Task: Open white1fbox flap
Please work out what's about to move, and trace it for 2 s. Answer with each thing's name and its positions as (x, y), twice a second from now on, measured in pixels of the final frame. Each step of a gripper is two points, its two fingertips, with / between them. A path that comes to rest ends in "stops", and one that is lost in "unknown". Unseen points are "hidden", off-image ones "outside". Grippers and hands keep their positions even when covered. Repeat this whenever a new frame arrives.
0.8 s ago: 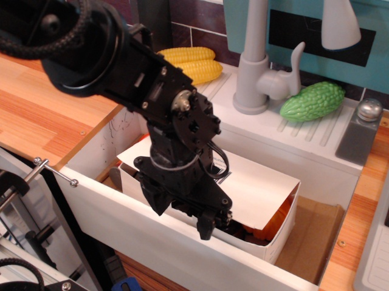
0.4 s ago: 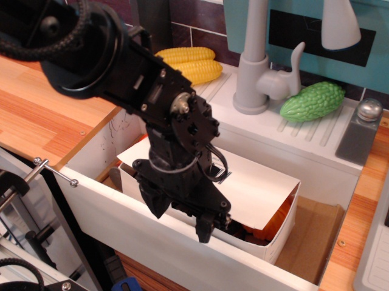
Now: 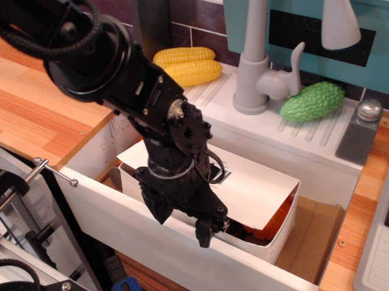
white cardboard box flap: (211, 174) (213, 168) (216, 161) (223, 142) (233, 119)
black robot gripper: (162, 223)/(205, 247) (166, 209)/(208, 232) (170, 196)/(210, 218) (181, 163)/(221, 187) (212, 116)/(249, 141)

